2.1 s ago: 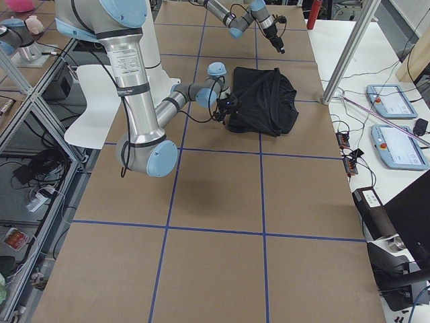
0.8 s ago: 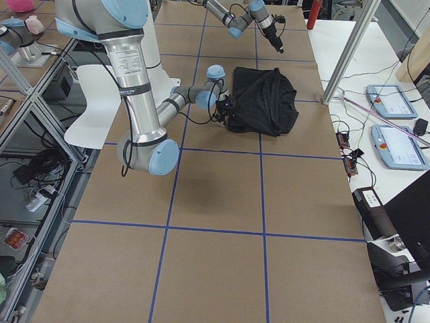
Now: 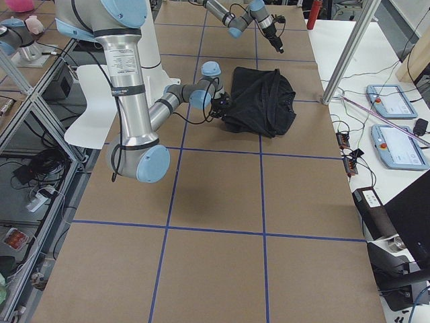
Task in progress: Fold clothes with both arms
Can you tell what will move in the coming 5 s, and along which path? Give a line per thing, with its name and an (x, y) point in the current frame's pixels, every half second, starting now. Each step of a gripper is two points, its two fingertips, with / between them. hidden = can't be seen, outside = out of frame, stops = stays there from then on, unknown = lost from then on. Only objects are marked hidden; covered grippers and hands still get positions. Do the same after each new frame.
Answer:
black garment: (261, 103) (244, 107) (227, 112) (219, 114) (219, 114) (219, 114) (220, 113) (222, 111) (228, 108) (237, 105) (246, 102)
robot's left gripper: (278, 52)/(282, 53) (278, 52)/(281, 53) (273, 51)/(276, 51) (258, 54)/(262, 54) (230, 67)/(234, 69) (221, 75)/(224, 78) (221, 78)/(224, 80) (228, 76)/(228, 76) (251, 66)/(251, 66) (282, 72)/(282, 72) (290, 70)/(292, 72)
robot's right gripper: (223, 120)/(223, 120) (203, 114)/(203, 114) (170, 111)/(170, 111) (170, 106)/(164, 107) (199, 97)/(183, 100) (210, 98)/(193, 101) (211, 99)/(194, 102) (211, 99)/(194, 102) (211, 98)/(194, 101) (213, 98)/(196, 102) (223, 95)/(207, 103)

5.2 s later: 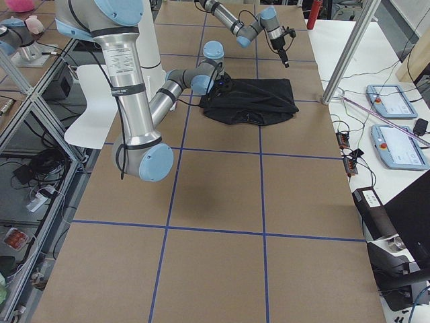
robot's left gripper: (285, 65)/(287, 68) (267, 53)/(268, 56) (263, 51)/(265, 53) (262, 51)/(263, 53) stops
robot's right gripper: (224, 91)/(211, 100) (218, 88)/(210, 100) (210, 96)/(210, 106) (208, 97)/(211, 104) (206, 99)/(209, 105) (207, 102)/(207, 102) (203, 109)/(203, 109) (200, 115)/(200, 117) (200, 109)/(202, 118) (205, 108)/(208, 115) (206, 112)/(207, 114)

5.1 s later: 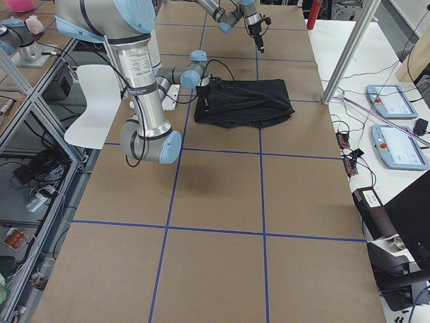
robot's right gripper: (206, 112)/(207, 113) (207, 113)/(207, 113) (199, 122)/(199, 122) (199, 117)/(199, 123) (215, 106)/(216, 116) (235, 101)/(237, 110) (249, 100)/(250, 107) (238, 105)/(239, 112) (226, 112)/(228, 118) (225, 114)/(228, 121) (227, 119)/(229, 125)

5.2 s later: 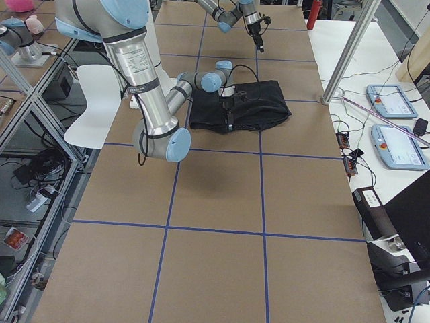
robot's left gripper: (259, 51)/(262, 53) (259, 51)/(262, 53) (259, 51)/(261, 52) (257, 51)/(259, 52) (257, 51)/(259, 52) (257, 50)/(259, 52) (257, 49)/(259, 51) (255, 46)/(257, 46) (253, 43)/(255, 43) (252, 40)/(254, 40) (251, 39)/(253, 38)
robot's right gripper: (227, 123)/(230, 129) (226, 128)/(229, 134) (239, 111)/(242, 117) (251, 107)/(254, 113) (256, 114)/(260, 121) (257, 126)/(262, 133) (259, 119)/(264, 126) (263, 117)/(267, 124) (270, 121)/(275, 129) (276, 128)/(282, 136) (280, 136)/(287, 144)

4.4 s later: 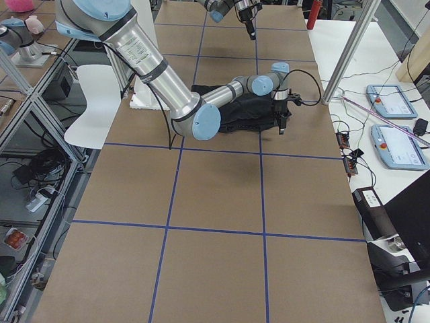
robot's right gripper: (275, 126)/(280, 134) (280, 135)/(286, 144) (281, 126)/(286, 135) (277, 107)/(280, 116) (278, 106)/(280, 115) (277, 108)/(280, 117) (276, 110)/(279, 119) (277, 115)/(281, 123) (280, 128)/(286, 137) (281, 117)/(286, 127) (269, 109)/(272, 118)

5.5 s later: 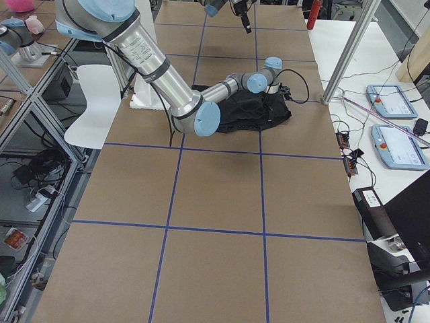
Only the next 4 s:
robot's right gripper: (264, 114)/(268, 124) (268, 121)/(272, 130) (266, 114)/(267, 124) (251, 105)/(241, 114) (233, 113)/(220, 121) (219, 116)/(206, 123) (215, 118)/(203, 124) (214, 120)/(201, 127) (212, 121)/(200, 128)

